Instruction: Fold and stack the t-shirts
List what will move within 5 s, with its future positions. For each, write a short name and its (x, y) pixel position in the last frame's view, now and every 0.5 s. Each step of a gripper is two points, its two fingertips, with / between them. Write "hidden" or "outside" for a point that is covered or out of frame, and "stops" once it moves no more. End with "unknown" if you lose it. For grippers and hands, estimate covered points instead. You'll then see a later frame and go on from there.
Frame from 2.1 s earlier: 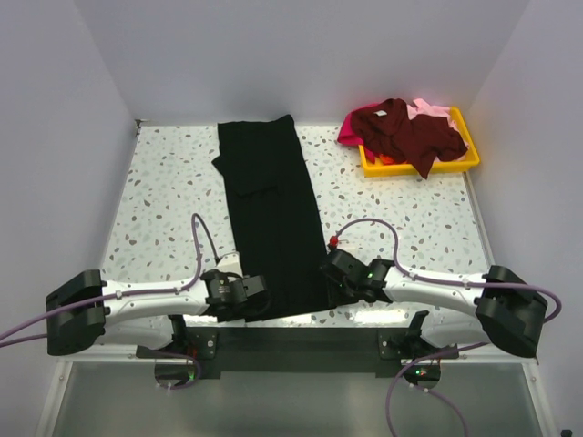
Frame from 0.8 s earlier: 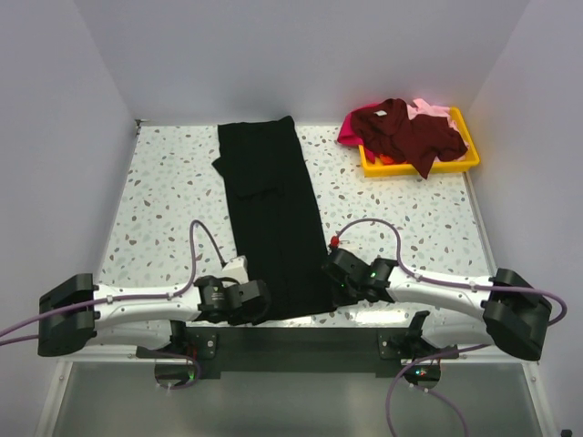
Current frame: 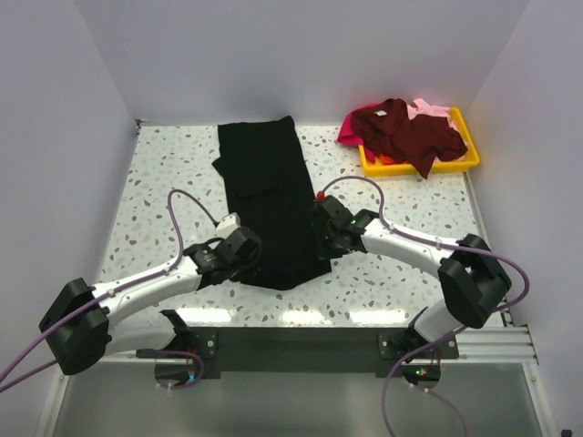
black t-shirt: (271, 202) (270, 193) (269, 189) stops
robot's left gripper: (254, 269)/(254, 269) (243, 243)/(243, 243) (232, 224)/(232, 224) (232, 213)/(232, 213) (229, 206)/(232, 204) (215, 196)/(240, 182) (244, 208)/(268, 199) (251, 205)/(274, 197) (233, 180)/(259, 173) (224, 214)/(252, 208) (226, 249)/(253, 242)
robot's right gripper: (320, 257)/(320, 257) (311, 221)/(311, 221) (310, 199)/(310, 199) (305, 191)/(305, 191) (304, 182)/(306, 182) (302, 181)/(323, 180) (294, 221)/(313, 219) (294, 222)/(313, 221) (298, 226)/(318, 224) (312, 228)/(334, 225) (318, 234)/(337, 232)

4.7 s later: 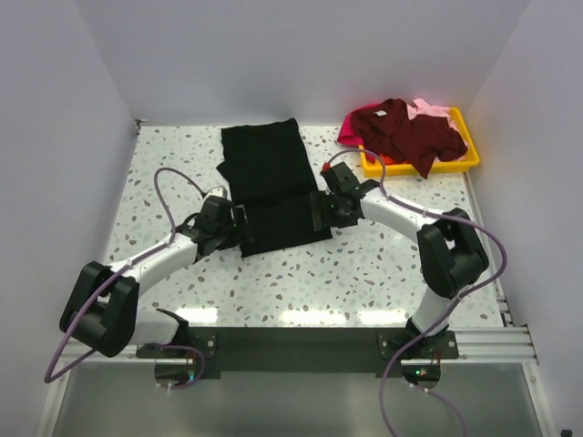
black t-shirt: (272, 187) (272, 187) (272, 187) (272, 187) (275, 190) (284, 198) (293, 207) (297, 201) (299, 197) (301, 194) (301, 189)
robot's left gripper: (224, 242)/(251, 235) (228, 255)/(253, 247) (235, 255)/(255, 248) (242, 255)/(251, 252) (246, 254)/(246, 254) (248, 251)/(248, 251) (251, 251)/(251, 251) (263, 227)/(263, 227) (259, 205)/(259, 205) (260, 188)/(260, 188) (260, 173)/(260, 173)
robot's right gripper: (315, 228)/(337, 226) (319, 236)/(335, 235) (320, 236)/(330, 235) (322, 236)/(327, 236) (326, 240)/(327, 240) (333, 250)/(334, 249) (343, 254)/(344, 253) (340, 216)/(341, 216) (339, 184)/(340, 184) (334, 163)/(335, 163) (329, 152)/(329, 152)

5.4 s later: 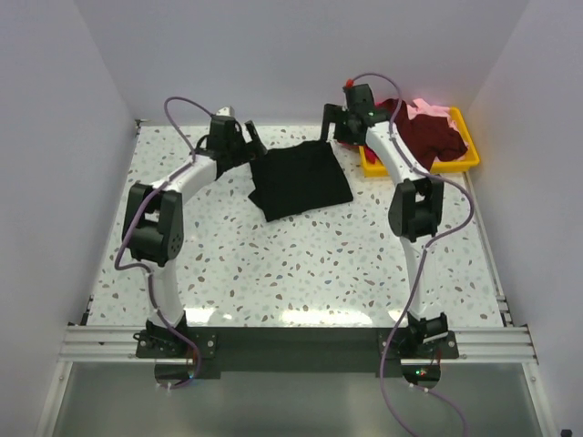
black t-shirt: (300, 179) (300, 179) (300, 179) (300, 179) (300, 180) (302, 182) (294, 184) (250, 180) (210, 176) (190, 171) (182, 168)
robot's left gripper: (242, 159)/(266, 149) (237, 184)/(261, 175) (249, 190)/(271, 182) (250, 198)/(271, 189) (263, 194)/(283, 185) (274, 193)/(284, 188) (273, 191)/(274, 191) (223, 184)/(224, 184) (182, 179)/(183, 179) (166, 171)/(166, 171) (152, 170)/(152, 170)
robot's right gripper: (321, 138)/(347, 142) (322, 165)/(348, 166) (303, 182)/(325, 181) (305, 196)/(327, 196) (305, 196)/(327, 196) (302, 201)/(324, 201) (303, 209)/(327, 209) (312, 197)/(338, 196) (312, 198)/(337, 196) (309, 200)/(334, 198) (308, 200)/(333, 199)

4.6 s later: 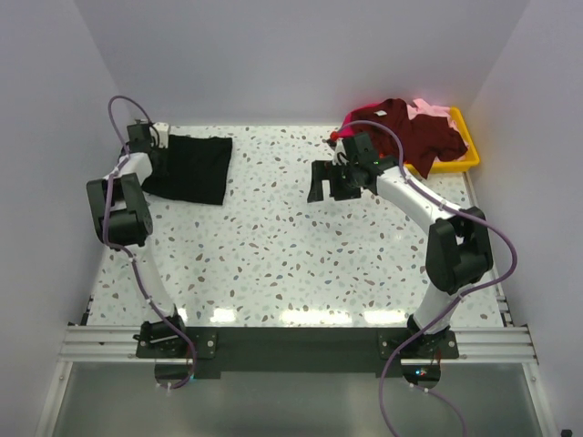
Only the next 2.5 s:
black t-shirt: (187, 169) (180, 168) (174, 167) stops
robot's left gripper: (161, 171)/(162, 171) (151, 170)/(151, 170) (125, 172)/(153, 171) (124, 146)/(156, 142) (210, 182)/(242, 184) (255, 229)/(286, 234)
robot's right gripper: (309, 200)/(334, 198) (308, 201)/(333, 200) (308, 202)/(333, 200) (311, 201)/(336, 198) (328, 216)/(355, 214) (339, 226)/(367, 224)

